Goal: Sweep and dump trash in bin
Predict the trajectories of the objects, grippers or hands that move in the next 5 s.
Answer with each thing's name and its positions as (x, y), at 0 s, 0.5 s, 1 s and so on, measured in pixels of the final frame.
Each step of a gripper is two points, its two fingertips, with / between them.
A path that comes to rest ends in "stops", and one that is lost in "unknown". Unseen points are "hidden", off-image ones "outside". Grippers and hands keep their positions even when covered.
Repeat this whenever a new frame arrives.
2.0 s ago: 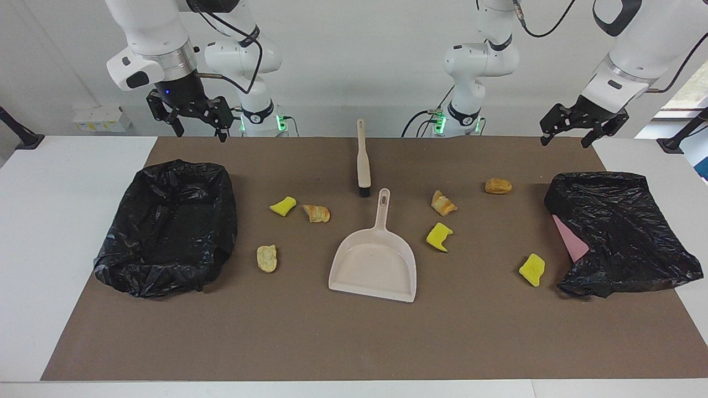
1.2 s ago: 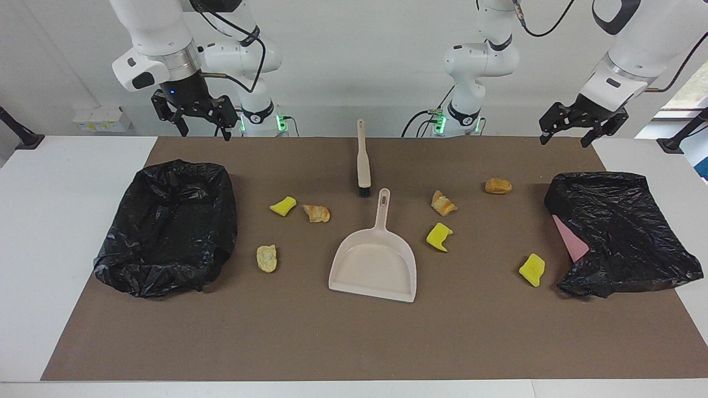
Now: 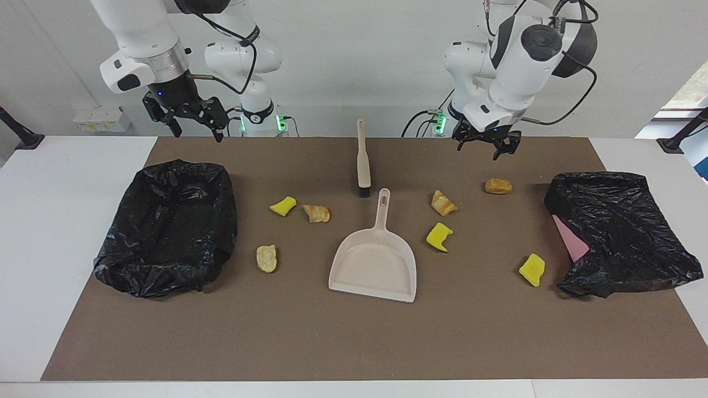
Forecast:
beige dustpan: (374, 258) (374, 258) (374, 258) (374, 258) (374, 258) (374, 258) (374, 258) (368, 261) (366, 259) (368, 250) (359, 229)
beige hand brush: (363, 161) (363, 161) (363, 161) (363, 161) hidden (363, 161) (358, 161) (356, 159) hidden (421, 180) (464, 179)
robot's left gripper: (460, 149)/(493, 157) (414, 145)/(442, 157) (381, 148)/(406, 159) (361, 142)/(386, 151) (351, 135)/(374, 142) (349, 141)/(372, 149) (356, 146)/(364, 149) (358, 146)/(365, 148) (376, 147)/(383, 147) (407, 161)/(414, 159) (449, 158)/(456, 156)
robot's right gripper: (181, 135)/(219, 139) (220, 152)/(258, 156) (288, 195)/(323, 200) (320, 214)/(352, 221) (360, 218)/(391, 225) (372, 213)/(400, 218) (374, 213)/(394, 217) (374, 217)/(384, 219) (369, 215)/(379, 216) (334, 211)/(343, 207) (315, 217)/(319, 209)

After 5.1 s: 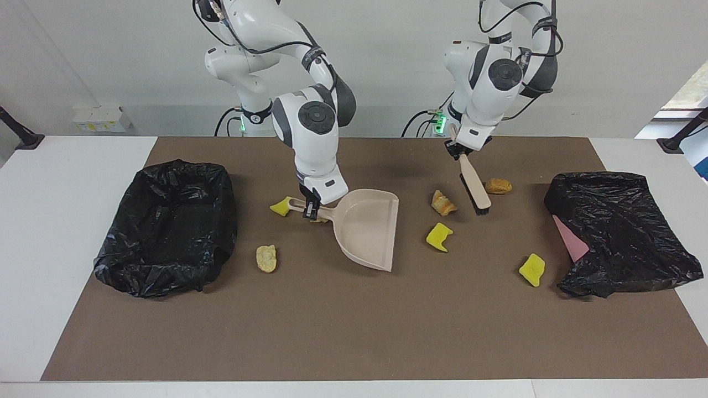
beige hand brush: (470, 179) (505, 169) (512, 157) (504, 165) (480, 184) (462, 203) (428, 205) (409, 201) (464, 206) (528, 218) (561, 248)
curved yellow sponge piece: (439, 235) (439, 235) (439, 235) (439, 235) (439, 235) (439, 235) (412, 235) (370, 233) (355, 231) stops
brown bread roll: (498, 186) (498, 186) (498, 186) (492, 188) (467, 198) (446, 207) (414, 206) (408, 204) stops
croissant piece: (444, 203) (444, 203) (444, 203) (444, 203) (441, 203) (429, 203) (409, 196) stops
robot's left gripper: (455, 158)/(462, 157) (490, 149)/(498, 147) (498, 137)/(504, 134) (490, 151)/(496, 148) (464, 169)/(470, 167) (449, 187)/(456, 185) (420, 186)/(428, 187) (399, 182)/(406, 184) (454, 183)/(462, 184) (518, 198)/(527, 197) (550, 228)/(560, 228)

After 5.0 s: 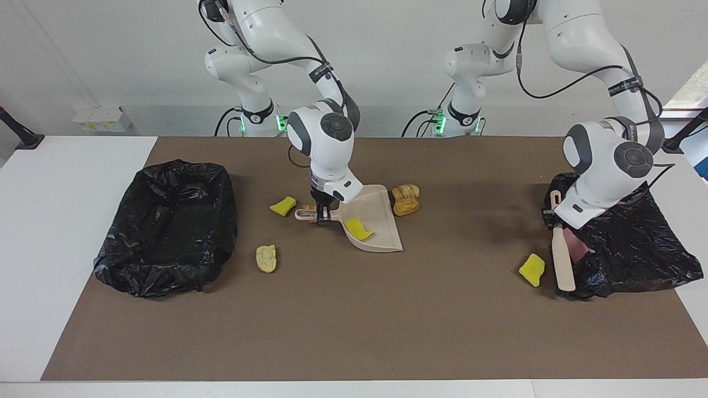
beige hand brush: (561, 248) (528, 244) (490, 230) (462, 208) (452, 188) (438, 186) (415, 190) (394, 189) (410, 197) (446, 209) (419, 212)
curved yellow sponge piece: (357, 229) (357, 229) (357, 228) (355, 227) (353, 225) (352, 224) (356, 219) (360, 213) (358, 216) (353, 221) (351, 222)
yellow sponge piece: (532, 269) (510, 262) (471, 246) (443, 230) (438, 226) (435, 228) (421, 233) (411, 231) (408, 231) (406, 233) (397, 230)
brown bread roll: (406, 206) (406, 206) (406, 206) (406, 206) (406, 206) (406, 206) (395, 203) (374, 200) (366, 202) (363, 207) (362, 208)
croissant piece: (405, 192) (405, 192) (405, 192) (405, 192) (405, 192) (404, 192) (394, 189) (378, 184) (375, 188) (374, 195) (373, 196)
robot's left gripper: (551, 227)/(560, 228) (521, 223)/(530, 224) (484, 209)/(491, 211) (453, 186)/(460, 188) (445, 168)/(452, 168) (430, 169)/(437, 168) (402, 173)/(409, 173) (378, 170)/(385, 171) (401, 168)/(409, 169) (437, 188)/(444, 189) (414, 193)/(422, 194)
robot's right gripper: (320, 224)/(320, 216) (320, 224)/(319, 216) (319, 224)/(318, 216) (317, 223)/(316, 214) (316, 217)/(315, 209) (315, 215)/(315, 207) (320, 211)/(319, 204) (324, 206)/(323, 198) (320, 209)/(320, 202) (316, 210)/(317, 203) (314, 212)/(315, 204)

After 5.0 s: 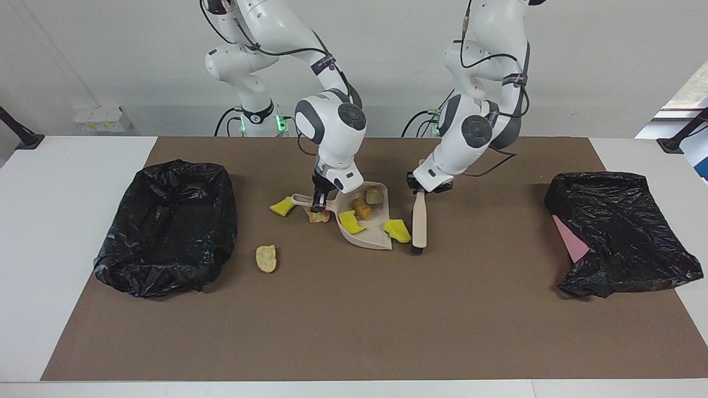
beige dustpan: (354, 214) (354, 214) (350, 219) (296, 214) (225, 201) (175, 191) (166, 189) (155, 193) (147, 184) (146, 182) (152, 175)
beige hand brush: (419, 212) (397, 204) (427, 209) (421, 190) (404, 170) (403, 169) stops
curved yellow sponge piece: (351, 222) (351, 222) (346, 226) (286, 221) (205, 203) (154, 188) (146, 185) (134, 190) (130, 195) (147, 227) (153, 235)
yellow sponge piece: (397, 230) (374, 220) (370, 225) (313, 221) (234, 210) (180, 197) (155, 212) (144, 218) (143, 220) (160, 240) (178, 249)
brown bread roll: (362, 208) (354, 203) (350, 208) (297, 202) (227, 187) (183, 174) (176, 172) (165, 178) (162, 186) (174, 226) (172, 226)
croissant piece: (373, 196) (372, 198) (370, 203) (320, 199) (254, 187) (205, 184) (194, 186) (183, 192) (181, 195) (192, 226) (192, 226)
robot's left gripper: (414, 193)/(422, 194) (392, 182)/(399, 184) (418, 189)/(425, 189) (409, 170)/(417, 170) (393, 153)/(400, 153) (392, 153)/(399, 153) (387, 154)/(410, 153) (403, 175)/(429, 173) (442, 196)/(469, 196) (480, 202)/(511, 204) (519, 191)/(552, 193)
robot's right gripper: (314, 212)/(315, 204) (314, 212)/(315, 204) (311, 215)/(312, 207) (256, 207)/(260, 199) (170, 174)/(179, 167) (133, 153)/(144, 147) (131, 145)/(142, 139) (117, 145)/(128, 140) (97, 136)/(109, 129) (92, 134)/(104, 128) (96, 125)/(110, 119)

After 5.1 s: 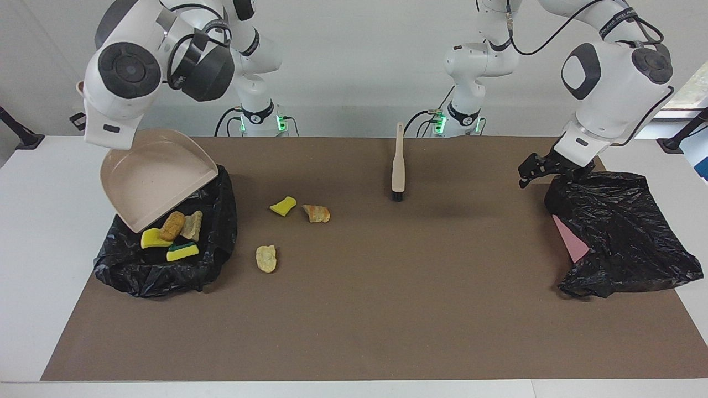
beige dustpan: (154, 172) (197, 189) (262, 223) (320, 249) (370, 267) (399, 265) (410, 260) stops
robot's left gripper: (524, 186)/(557, 187) (534, 167)/(567, 167) (534, 151)/(568, 151) (538, 151)/(574, 151) (533, 158)/(570, 159) (536, 158)/(573, 158) (542, 155)/(580, 156) (544, 154)/(582, 154) (544, 153)/(583, 154) (530, 154)/(569, 156) (483, 185)/(520, 192)
robot's right gripper: (100, 118)/(113, 112) (154, 134)/(167, 130) (231, 167)/(244, 165) (306, 202)/(317, 202) (369, 223)/(380, 224) (393, 222)/(403, 223) (397, 220)/(407, 220) (393, 214)/(414, 213) (391, 175)/(420, 177) (394, 140)/(422, 143) (386, 140)/(411, 142)

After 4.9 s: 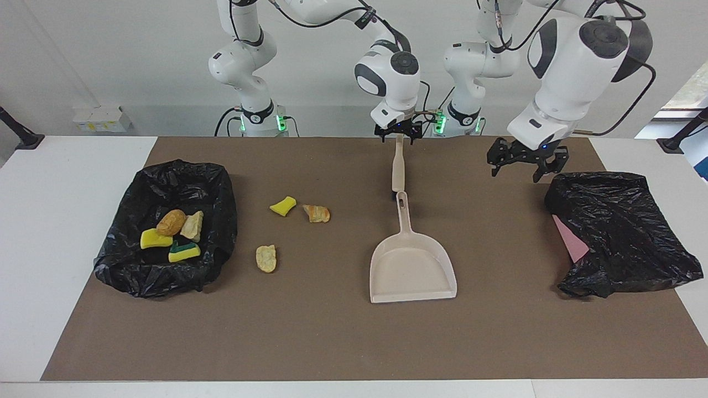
beige dustpan: (412, 260) (412, 260) (412, 260) (412, 260) (414, 262) (429, 263) (444, 251) (450, 231) (419, 211) (409, 208) (406, 207)
beige hand brush: (398, 166) (398, 166) (398, 166) (397, 164) (376, 155) (329, 156) (294, 165) (281, 176) (300, 194) (318, 211) (315, 224)
small yellow sponge piece: (283, 206) (283, 206) (283, 206) (283, 206) (283, 206) (283, 206) (283, 206) (283, 206) (298, 215) (321, 233) (325, 242)
croissant piece: (316, 213) (316, 213) (316, 213) (316, 213) (316, 213) (316, 213) (316, 213) (316, 213) (323, 216) (339, 218) (340, 218)
robot's left gripper: (497, 173)/(535, 178) (450, 209)/(485, 217) (408, 221)/(440, 225) (391, 217)/(419, 219) (401, 220)/(411, 221) (428, 225)/(438, 226) (463, 206)/(473, 211) (489, 200)/(496, 208) (459, 191)/(463, 199) (445, 192)/(447, 201) (442, 191)/(445, 200)
robot's right gripper: (385, 141)/(411, 143) (387, 139)/(412, 141) (390, 140)/(411, 142) (397, 141)/(404, 142) (386, 130)/(394, 131) (338, 127)/(345, 130) (298, 142)/(305, 146) (295, 151)/(301, 155) (311, 167)/(318, 170) (328, 182)/(335, 185) (308, 194)/(317, 196)

